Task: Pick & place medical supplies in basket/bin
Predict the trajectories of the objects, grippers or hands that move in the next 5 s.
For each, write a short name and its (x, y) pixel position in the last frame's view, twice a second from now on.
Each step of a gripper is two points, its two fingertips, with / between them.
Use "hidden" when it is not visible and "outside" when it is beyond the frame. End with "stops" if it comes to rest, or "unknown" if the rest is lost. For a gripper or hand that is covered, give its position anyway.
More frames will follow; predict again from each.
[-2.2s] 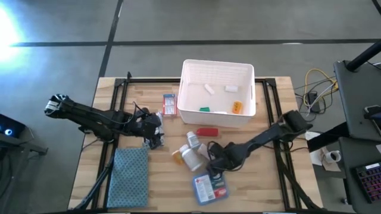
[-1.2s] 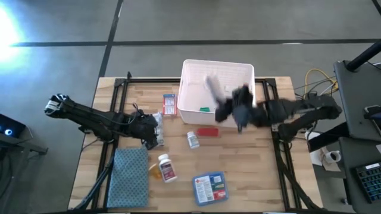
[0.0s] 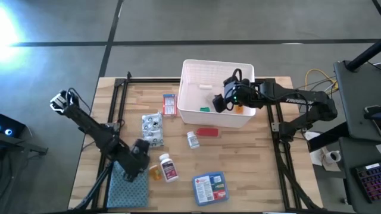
orange pill bottle: (155, 172) (155, 172) (156, 173) (155, 160) (162, 123) (187, 86) hidden (201, 103) stops
robot's left gripper: (150, 162)/(145, 172) (158, 168)/(151, 176) (158, 169)/(152, 177) (151, 160)/(148, 166) (157, 117)/(156, 124) (184, 79)/(185, 87) (207, 77)/(208, 87) (188, 72)/(191, 83) (157, 85)/(163, 95) (145, 101)/(152, 109) (146, 102)/(153, 109)
robot's right gripper: (216, 96)/(226, 90) (217, 97)/(227, 90) (218, 98)/(228, 91) (218, 97)/(228, 91) (218, 96)/(227, 88) (227, 94)/(236, 87) (235, 88)/(245, 82) (235, 92)/(245, 84) (221, 133)/(227, 123) (216, 154)/(222, 145) (212, 144)/(215, 135)

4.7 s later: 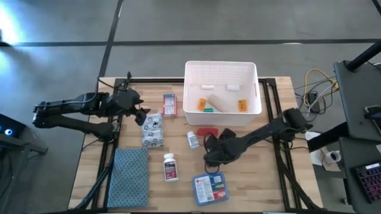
red bandage roll: (207, 132) hidden hidden hidden hidden hidden (208, 141) (199, 122) (207, 106) (196, 100) (194, 99)
robot's left gripper: (144, 101)/(151, 109) (147, 103)/(154, 110) (148, 103)/(154, 110) (148, 103)/(154, 110) (148, 103)/(154, 110) (148, 103)/(154, 110) (148, 103)/(154, 110) (148, 102)/(154, 110) (150, 105)/(156, 113) (162, 114)/(167, 122) (167, 128)/(174, 135)
robot's right gripper: (212, 149)/(218, 141) (210, 141)/(213, 131) (207, 137)/(210, 129) (208, 153)/(211, 145) (203, 147)/(208, 140) (207, 145)/(212, 139) (207, 149)/(210, 146) (200, 115)/(202, 113) (211, 86)/(220, 82) (213, 94)/(224, 89) (219, 103)/(230, 102)

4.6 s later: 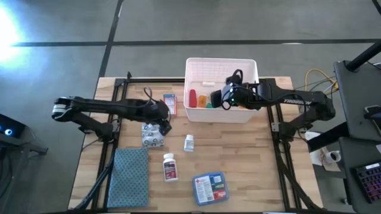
orange pill bottle: (202, 100) (202, 100) (202, 100) (202, 100) (202, 100) (202, 100) (202, 100) hidden hidden (202, 91) (202, 91)
small white bottle: (189, 143) (189, 143) (189, 143) (189, 143) (189, 143) (189, 143) (184, 124) (196, 111) (204, 102) hidden hidden
robot's left gripper: (163, 115)/(169, 123) (167, 132)/(174, 138) (178, 142)/(186, 146) (186, 143)/(195, 148) (182, 145)/(191, 149) (185, 144)/(190, 147) (182, 127)/(186, 130) (197, 84)/(202, 87) (192, 75)/(202, 80) (155, 106)/(166, 110) (146, 129)/(157, 132)
robot's right gripper: (215, 93)/(226, 90) (221, 102)/(233, 100) (230, 88)/(242, 83) (237, 86)/(249, 80) (239, 88)/(251, 81) (239, 87)/(251, 81) (239, 88)/(251, 82) (239, 92)/(250, 85) (248, 91)/(259, 85) (244, 93)/(255, 87) (239, 101)/(250, 94)

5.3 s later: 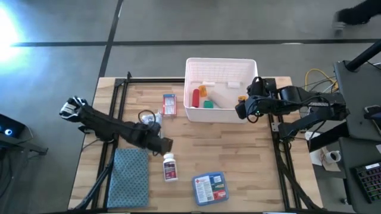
large white bottle with maroon label: (170, 168) (170, 168) (176, 166) (175, 141) (187, 85) (206, 91) stops
robot's left gripper: (156, 142)/(166, 144) (165, 167)/(176, 168) (170, 168)/(180, 169) (170, 147)/(177, 148) (181, 85)/(188, 89) (194, 71)/(204, 77) (164, 96)/(175, 103) (161, 110)/(171, 117) (183, 140)/(187, 152) (183, 160)/(190, 167) (182, 184)/(190, 188)
robot's right gripper: (239, 101)/(250, 94) (239, 101)/(250, 94) (239, 101)/(250, 94) (240, 101)/(250, 94) (240, 101)/(250, 94) (242, 104)/(252, 97) (243, 105)/(254, 98) (244, 114)/(253, 106) (247, 156)/(252, 145) (237, 180)/(241, 174) (224, 185)/(229, 181)

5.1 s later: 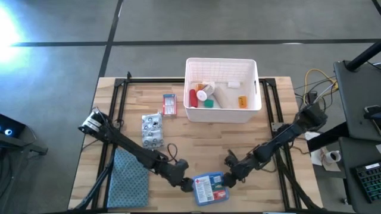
blue first aid kit: (210, 188) (209, 190) (212, 186) (218, 179) (227, 146) (236, 102) (236, 98) (233, 96) stops
robot's left gripper: (185, 186)/(193, 191) (191, 194)/(199, 199) (195, 185)/(202, 191) (202, 175)/(208, 181) (205, 165)/(210, 173) (178, 159)/(186, 167) (149, 131)/(160, 135) (140, 128)/(151, 131) (141, 133)/(150, 131) (145, 132)/(152, 130) (147, 133)/(154, 130)
robot's right gripper: (222, 186)/(227, 182) (218, 187)/(223, 183) (215, 190)/(218, 185) (215, 183)/(218, 177) (223, 164)/(224, 161) (243, 83)/(248, 79) (236, 69)/(246, 62) (235, 105)/(241, 97) (215, 144)/(219, 137) (182, 146)/(189, 143) (164, 140)/(171, 137)

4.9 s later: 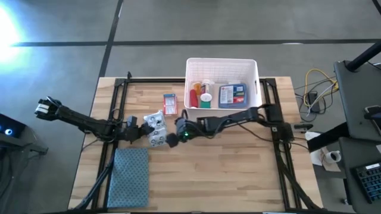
patterned white pouch: (157, 129) (157, 129) (157, 128) (160, 129) (164, 130) (170, 121) (178, 106) (190, 99) (207, 103) (225, 108) (232, 109)
robot's left gripper: (147, 133)/(154, 130) (147, 132)/(154, 130) (148, 130)/(154, 128) (151, 129)/(158, 127) (161, 125)/(167, 126) (168, 128)/(171, 129) (173, 122)/(174, 123) (195, 81)/(198, 84) (207, 81)/(214, 90) (165, 102)/(172, 107) (172, 106)/(172, 106)
robot's right gripper: (167, 141)/(174, 139) (162, 135)/(168, 133) (163, 133)/(169, 132) (167, 136)/(173, 134) (166, 140)/(172, 137) (172, 142)/(177, 136) (188, 147)/(190, 138) (211, 126)/(216, 117) (219, 138)/(225, 130) (218, 134)/(224, 126) (216, 131)/(221, 125)

